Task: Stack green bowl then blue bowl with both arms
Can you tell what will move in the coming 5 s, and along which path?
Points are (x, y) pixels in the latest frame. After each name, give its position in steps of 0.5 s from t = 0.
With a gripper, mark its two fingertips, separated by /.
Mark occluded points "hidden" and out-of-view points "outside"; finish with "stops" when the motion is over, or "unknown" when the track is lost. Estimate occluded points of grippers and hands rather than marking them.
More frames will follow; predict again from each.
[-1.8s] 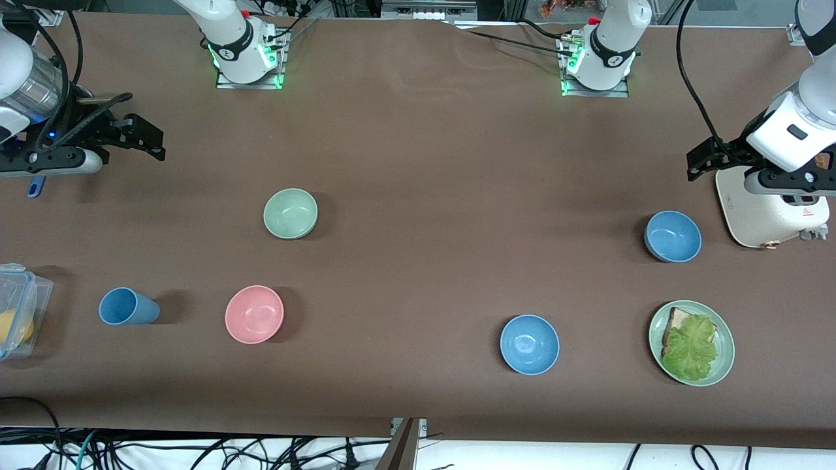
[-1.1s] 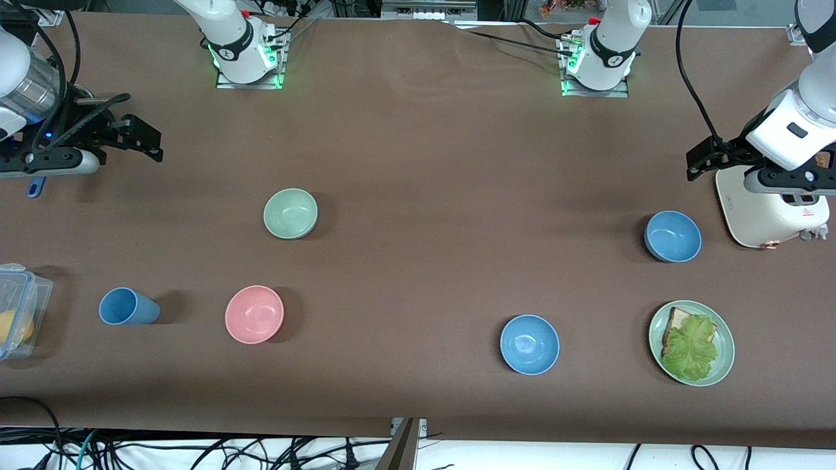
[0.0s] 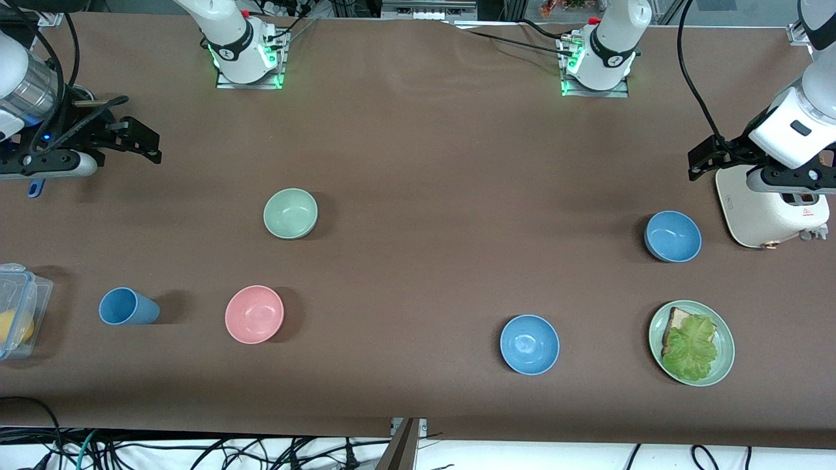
green bowl: (290, 213) (290, 213) (290, 213) (290, 213) (290, 213) (290, 213) (290, 213) (290, 213) (298, 212) (321, 211) (344, 209)
robot's right gripper: (106, 161)/(157, 159) (105, 162)/(156, 160) (105, 162)/(156, 160) (105, 162)/(156, 160) (101, 163)/(151, 161) (108, 173)/(156, 173) (179, 197)/(218, 196) (239, 200)/(273, 198) (254, 218)/(285, 216) (267, 220)/(281, 219) (294, 220)/(295, 220)

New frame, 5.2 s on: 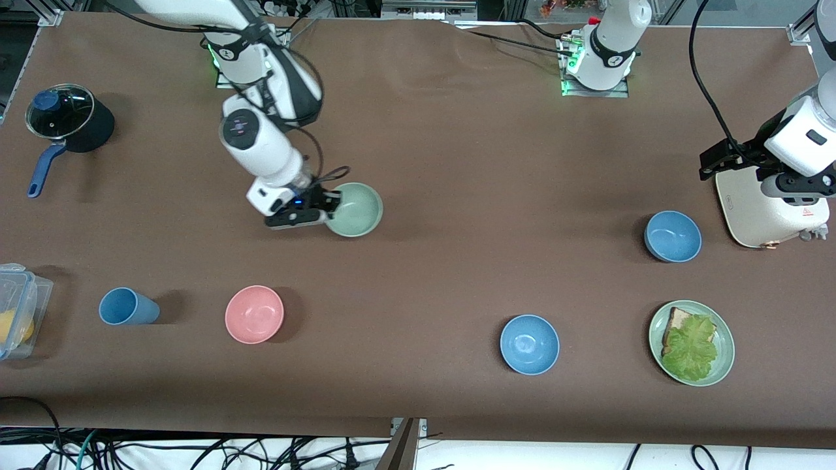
green bowl: (354, 209) (440, 201) (453, 204) stops
blue bowl: (673, 236) (673, 236) (673, 236) (673, 236) (673, 236) (673, 236) (673, 236) (671, 235) (668, 235) (653, 234) (591, 222)
robot's left gripper: (703, 175)/(756, 175) (704, 175)/(757, 175) (708, 174)/(760, 173) (709, 173)/(761, 172) (705, 179)/(755, 178) (687, 207)/(731, 210) (698, 237)/(732, 250) (679, 240)/(704, 257) (686, 248)/(688, 250) (689, 251)/(691, 253) (608, 247)/(609, 249)
robot's right gripper: (329, 216)/(331, 216) (423, 202)/(424, 202) (427, 207)/(428, 207) (415, 208)/(432, 208) (348, 218)/(386, 223) (239, 211)/(284, 209) (132, 169)/(182, 168) (118, 171)/(167, 171) (106, 173)/(156, 174) (98, 173)/(148, 177) (92, 174)/(141, 178)

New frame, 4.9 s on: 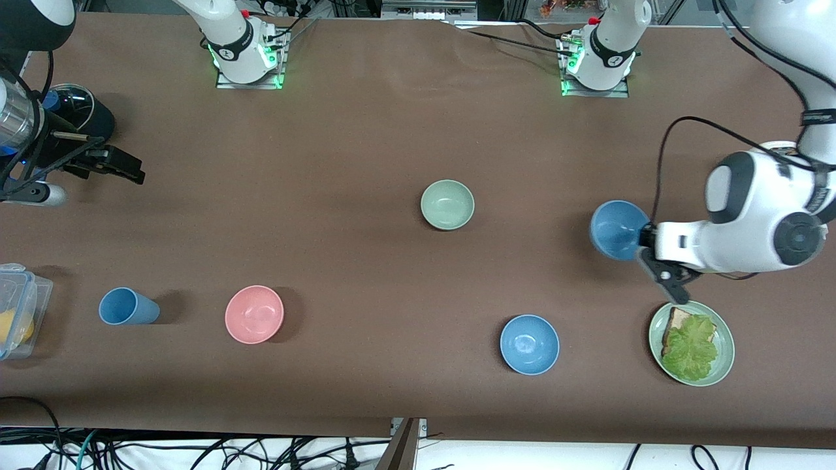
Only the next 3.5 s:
blue bowl: (619, 230) (523, 205) (458, 192) (448, 198) stops
robot's left gripper: (640, 252)/(641, 253) (529, 223)/(530, 224) (475, 206)/(476, 207) (468, 210)/(474, 215) (479, 207)/(508, 226) (588, 204)/(632, 224) (704, 207)/(757, 217) (700, 185)/(755, 193)

